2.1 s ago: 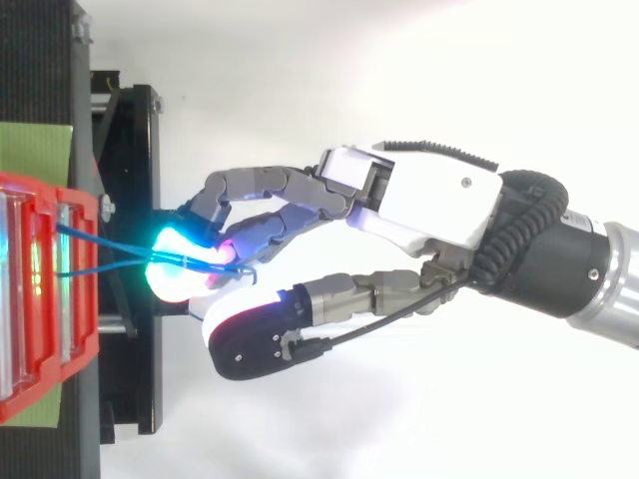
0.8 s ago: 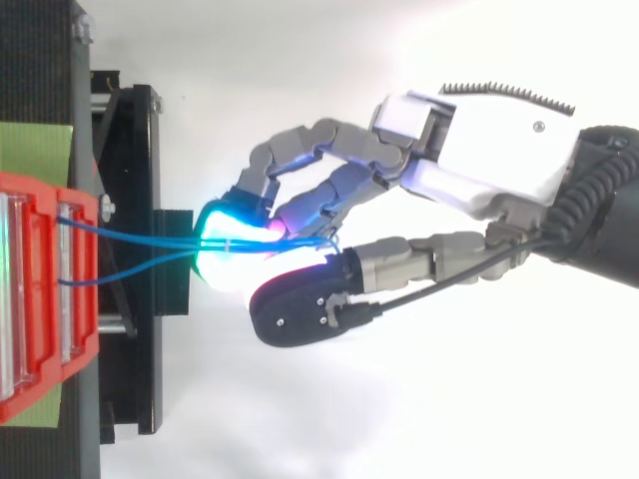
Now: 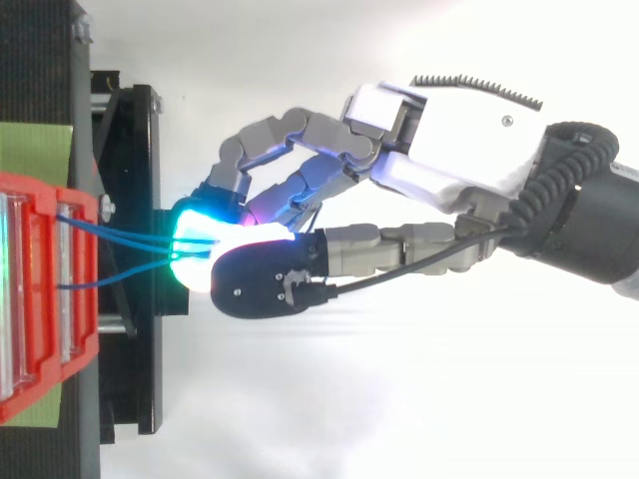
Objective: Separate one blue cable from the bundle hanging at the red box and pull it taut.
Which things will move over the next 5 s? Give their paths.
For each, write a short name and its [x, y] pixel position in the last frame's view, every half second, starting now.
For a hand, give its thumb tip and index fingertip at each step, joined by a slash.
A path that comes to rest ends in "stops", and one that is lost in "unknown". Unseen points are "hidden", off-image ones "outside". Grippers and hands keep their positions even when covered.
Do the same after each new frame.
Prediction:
blue cable: [194, 241] [200, 253] [205, 255] [208, 256] [208, 257] [209, 259] [209, 259] stops
blue cable: [193, 255] [197, 268] [199, 272] [201, 274] [202, 275] [203, 276] [205, 279] [207, 286] [206, 290] [206, 286] [208, 293]
blue cable with yellow tag: [190, 251] [192, 295] [195, 302] [197, 307] [198, 308] [199, 310] [201, 311] stops
robot hand: [210, 276]/[194, 289] [226, 341]/[214, 301] [221, 329]/[221, 306] [220, 327]/[227, 309] [225, 340]/[230, 311] [231, 354]/[232, 313] [226, 331]/[236, 314] [220, 308]/[238, 315] [229, 338]/[239, 316] [233, 346]/[241, 315] [224, 315]/[241, 315]

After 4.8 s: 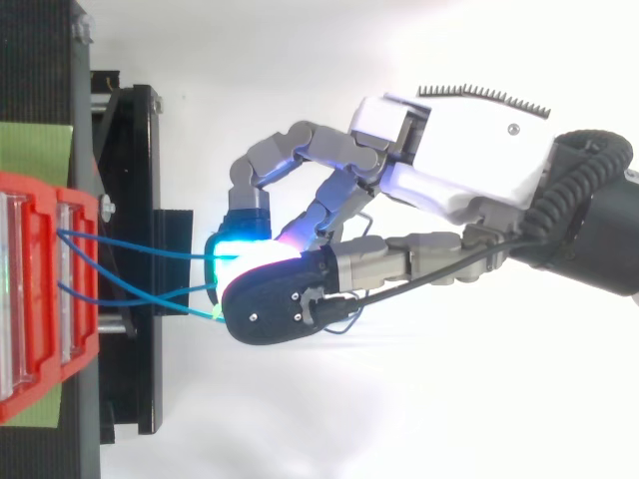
blue cable: [213, 257] [216, 259] [211, 257] [212, 262] [215, 265] [213, 265] [213, 262] [212, 260] [209, 250] [204, 246] [206, 251]
blue cable: [209, 287] [208, 301] [206, 290] [206, 295] [206, 310] [207, 315] [205, 313] [203, 310] [201, 306] [199, 299] [199, 299]
blue cable with yellow tag: [204, 315] [203, 314] [180, 337] [163, 321] [159, 318] [159, 321] [159, 320] [160, 318] [160, 317] [163, 311] [163, 310]
robot hand: [222, 307]/[241, 315] [227, 327]/[243, 315] [250, 384]/[244, 314] [228, 329]/[243, 317] [228, 339]/[244, 318] [225, 295]/[245, 318] [240, 338]/[243, 313] [234, 325]/[233, 305] [233, 307]/[235, 290] [241, 321]/[236, 284] [230, 282]/[236, 287]

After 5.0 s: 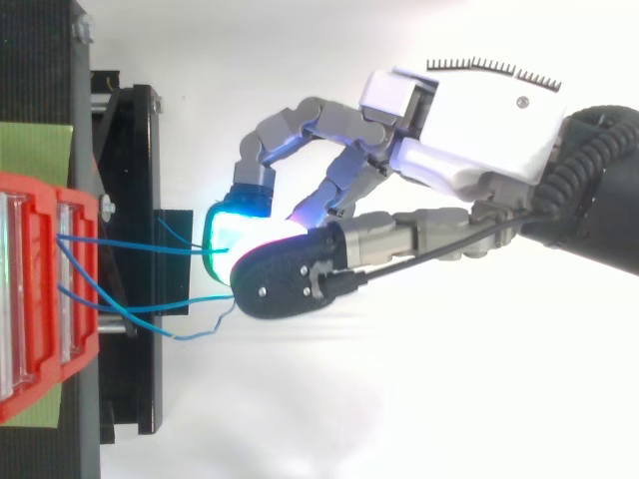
blue cable: [206, 251] [211, 261] [213, 263] [216, 267] [218, 269] [213, 283] stops
robot hand: [230, 282]/[236, 287] [232, 284]/[256, 296] [234, 288]/[255, 295] [236, 298]/[253, 300] [236, 297]/[253, 304] [243, 310]/[248, 324] stops

